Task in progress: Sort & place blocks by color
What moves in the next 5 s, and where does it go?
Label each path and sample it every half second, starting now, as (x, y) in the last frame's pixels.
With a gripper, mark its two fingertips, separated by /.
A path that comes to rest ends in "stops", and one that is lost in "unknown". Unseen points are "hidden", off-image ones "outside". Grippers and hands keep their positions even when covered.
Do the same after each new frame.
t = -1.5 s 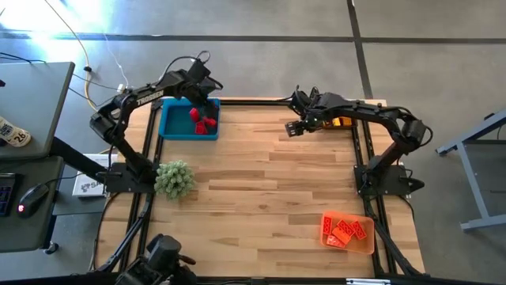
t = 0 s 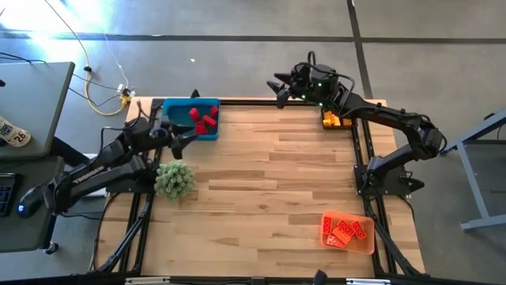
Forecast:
robot's left gripper: (196, 128)/(199, 135) (179, 124)/(184, 130) (183, 122)/(189, 127) (187, 125)/(192, 129) stops
robot's right gripper: (267, 83)/(273, 76) (276, 80)/(283, 73) (296, 95)/(303, 88) (314, 114)/(318, 108) (320, 128)/(323, 122) (313, 149)/(314, 142) (312, 157)/(313, 148) stops

